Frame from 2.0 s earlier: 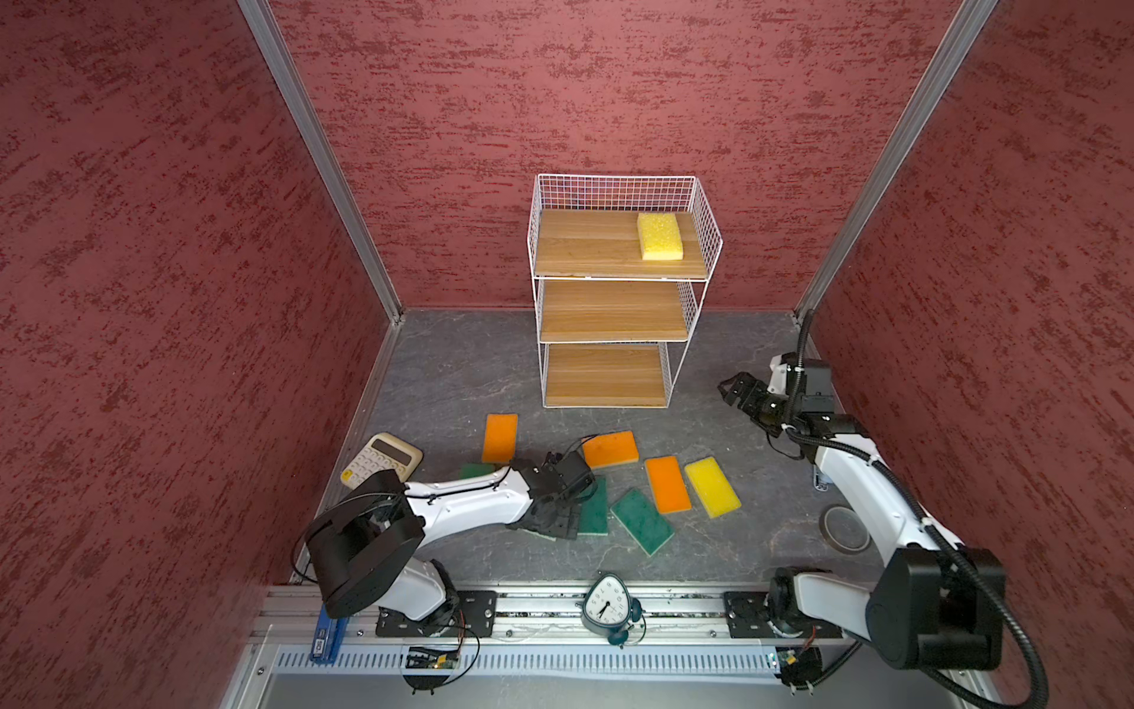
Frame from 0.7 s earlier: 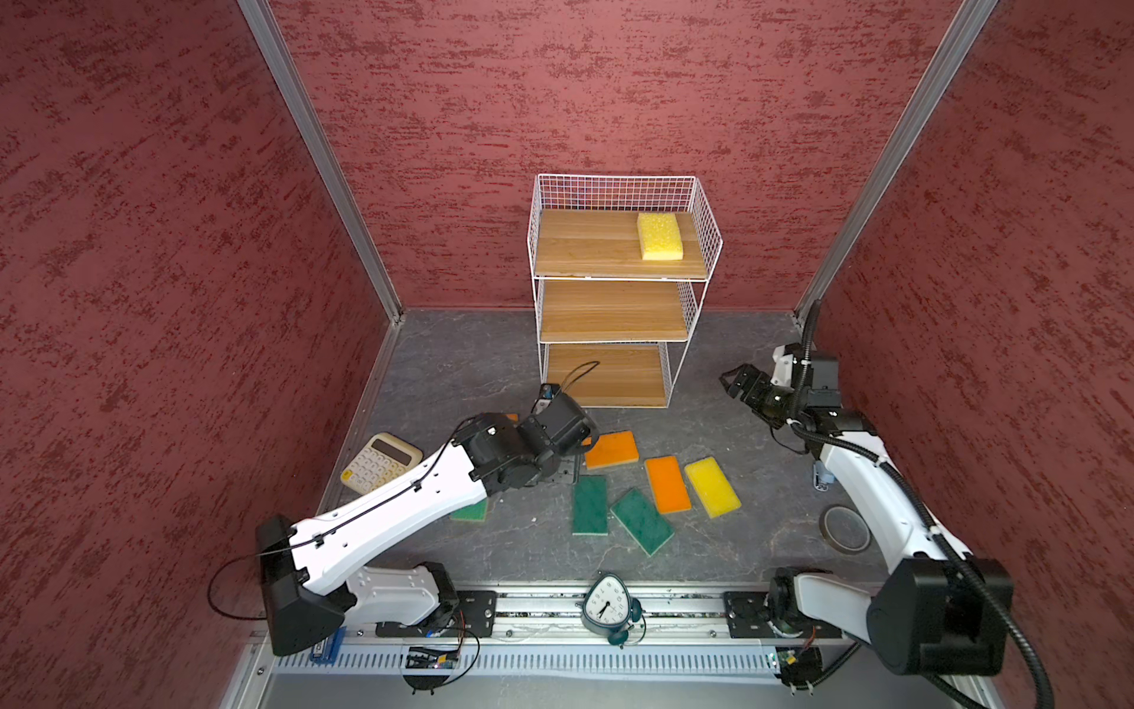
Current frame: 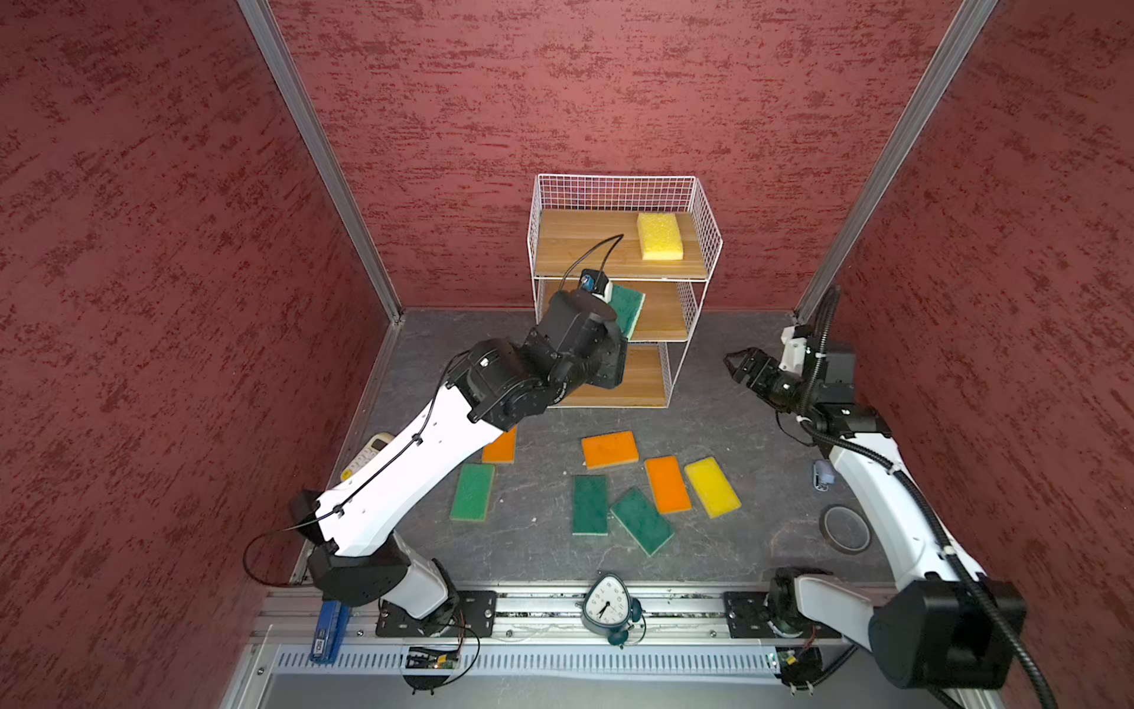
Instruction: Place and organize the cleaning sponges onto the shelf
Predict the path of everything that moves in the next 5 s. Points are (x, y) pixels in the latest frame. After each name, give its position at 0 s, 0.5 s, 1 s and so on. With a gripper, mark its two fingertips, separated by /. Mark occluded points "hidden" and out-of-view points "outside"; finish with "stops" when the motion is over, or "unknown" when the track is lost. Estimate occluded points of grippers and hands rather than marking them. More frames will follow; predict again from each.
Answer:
dark green sponge: (622, 312) (638, 232) (626, 221) (624, 220) (620, 222) (618, 233) stops
robot's left gripper: (591, 337)/(624, 345) (608, 260)/(643, 265) (597, 248)/(632, 251) (598, 248)/(633, 250) (590, 246)/(627, 247) (586, 244)/(628, 242) (587, 244)/(629, 240) (593, 244)/(632, 238) (597, 248)/(631, 242) (596, 249)/(611, 246) (594, 252)/(609, 248)

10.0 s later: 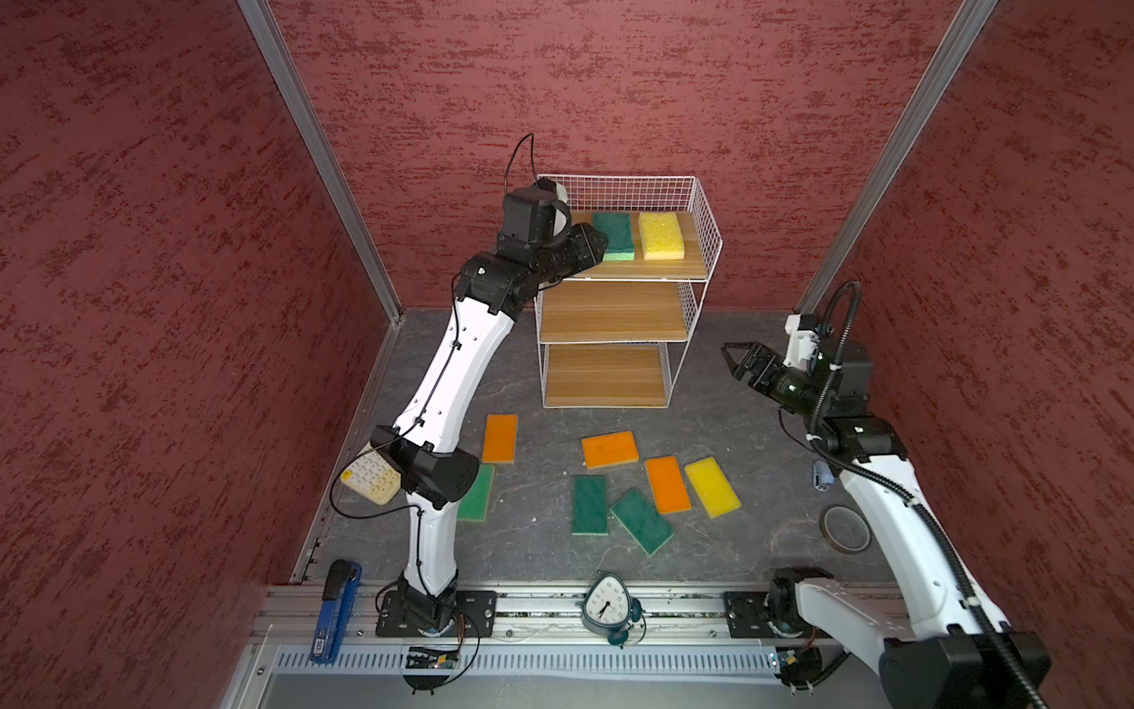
robot's left gripper: (590, 245)/(606, 239) (572, 263)/(594, 255) (523, 340)/(550, 332) (502, 410)/(531, 402) (493, 430)/(526, 419) (464, 455)/(504, 434) (480, 450)/(522, 436) (481, 442)/(521, 432) (483, 452)/(523, 442) (491, 458)/(531, 451) (494, 456)/(531, 446)
robot's right gripper: (723, 347)/(751, 363) (724, 347)/(753, 363) (733, 336)/(764, 355) (722, 342)/(752, 363) (691, 380)/(724, 399) (690, 405)/(721, 425) (678, 410)/(709, 429) stops

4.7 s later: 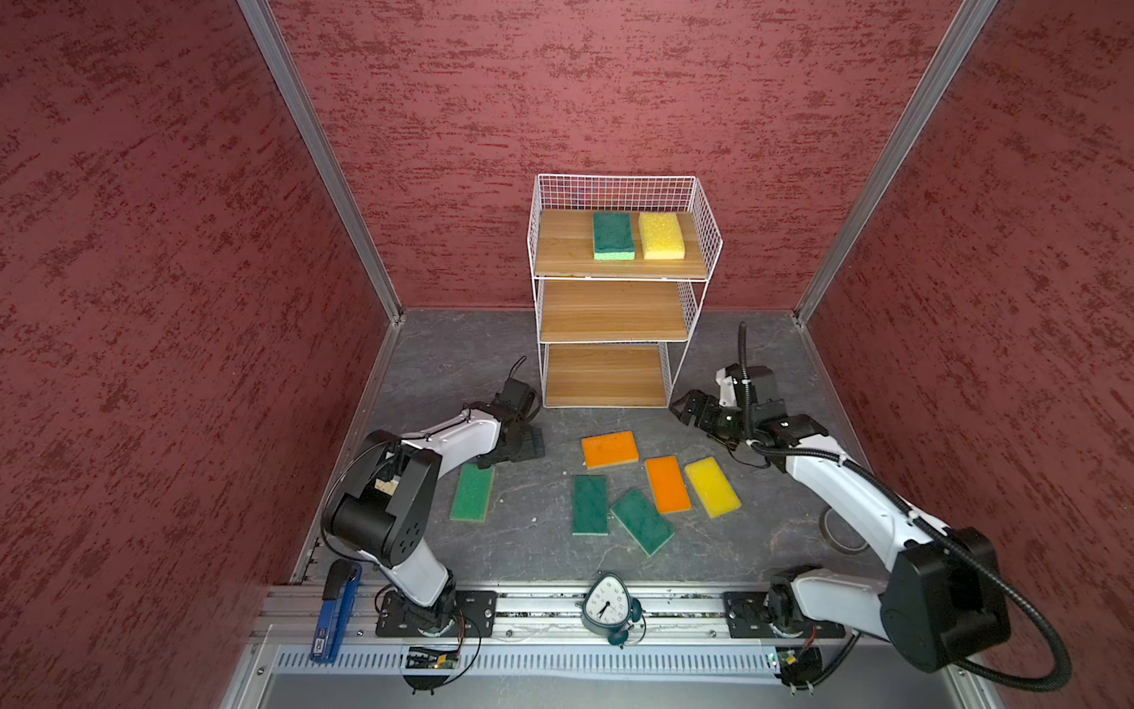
orange sponge: hidden hidden hidden hidden (533, 388) (553, 351) (564, 290) (572, 235) (577, 223) (571, 212) (569, 214)
robot's left gripper: (496, 458)/(535, 450) (495, 457)/(530, 447) (498, 456)/(523, 450) (502, 456)/(525, 451) (514, 423)/(541, 421) (530, 385)/(560, 391) (552, 314)/(582, 322) (540, 264)/(571, 267) (555, 254)/(585, 256) stops
robot's right gripper: (671, 407)/(701, 426) (671, 407)/(702, 425) (672, 406)/(703, 425) (675, 406)/(707, 423) (685, 397)/(717, 413) (693, 397)/(727, 410) (696, 382)/(731, 389) (697, 377)/(733, 383) stops

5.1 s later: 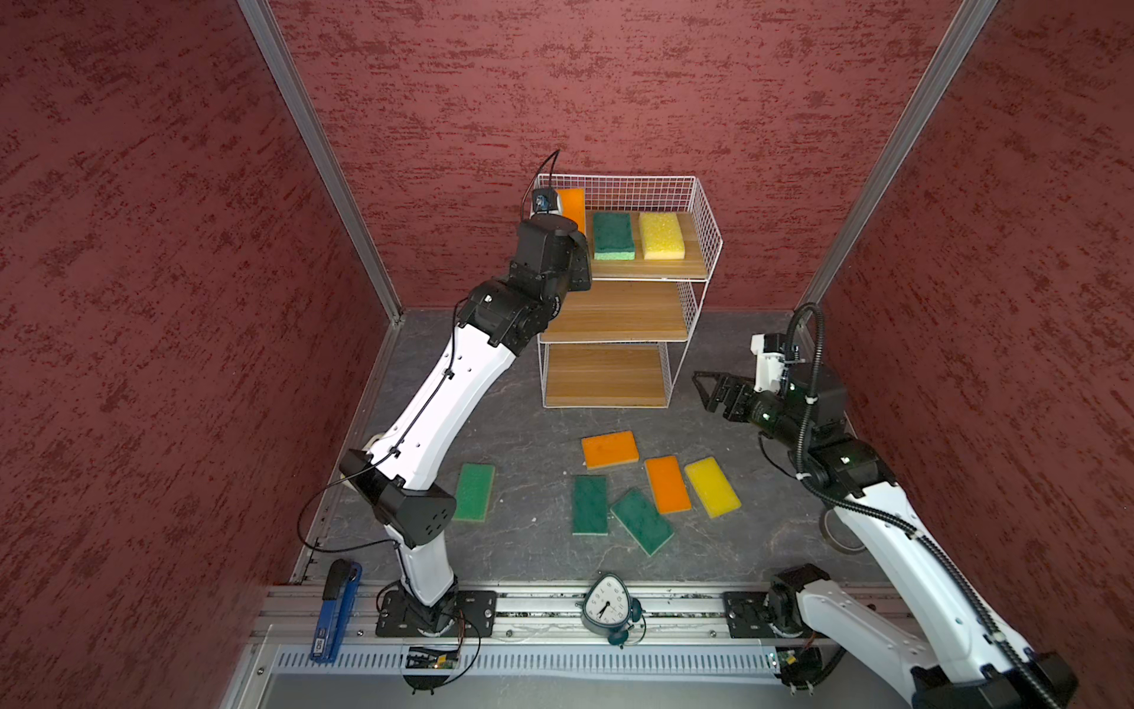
robot's left gripper: (551, 249)/(581, 247) (549, 251)/(581, 248) (547, 252)/(585, 247) (544, 254)/(585, 247) (543, 255)/(585, 246) (542, 264)/(586, 255) (536, 284)/(581, 274) (554, 287)/(594, 283) (561, 273)/(587, 271) (564, 264)/(587, 262) (556, 257)/(575, 254)

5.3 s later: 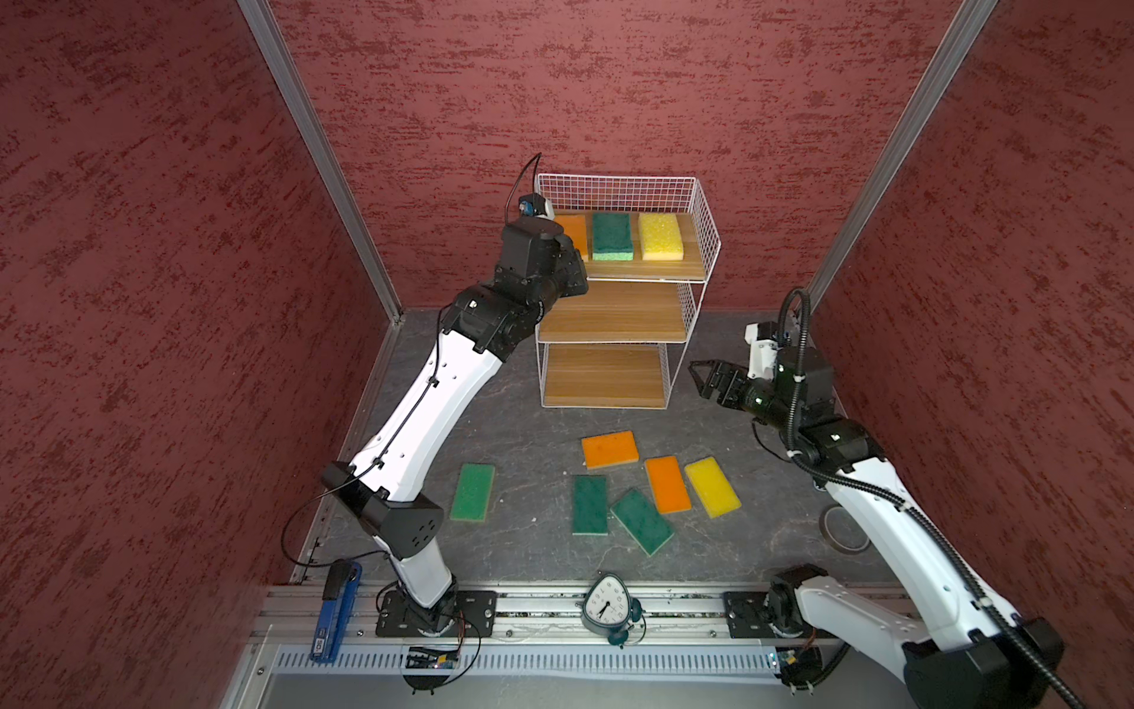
robot's left gripper: (561, 257)/(577, 255) (567, 257)/(580, 255) (561, 256)/(574, 253) (557, 254)/(570, 251) (562, 254)/(574, 251) (554, 263)/(569, 260) (538, 289)/(557, 286) (521, 368)/(549, 365) (513, 411)/(544, 406) (515, 424)/(546, 419) (515, 426)/(545, 420)
robot's right gripper: (689, 366)/(723, 374) (689, 366)/(724, 374) (690, 366)/(724, 374) (690, 366)/(724, 374) (691, 366)/(725, 374) (693, 368)/(729, 376) (699, 374)/(736, 385) (703, 417)/(742, 432) (703, 454)/(742, 473) (705, 481)/(745, 502) (701, 475)/(741, 494)

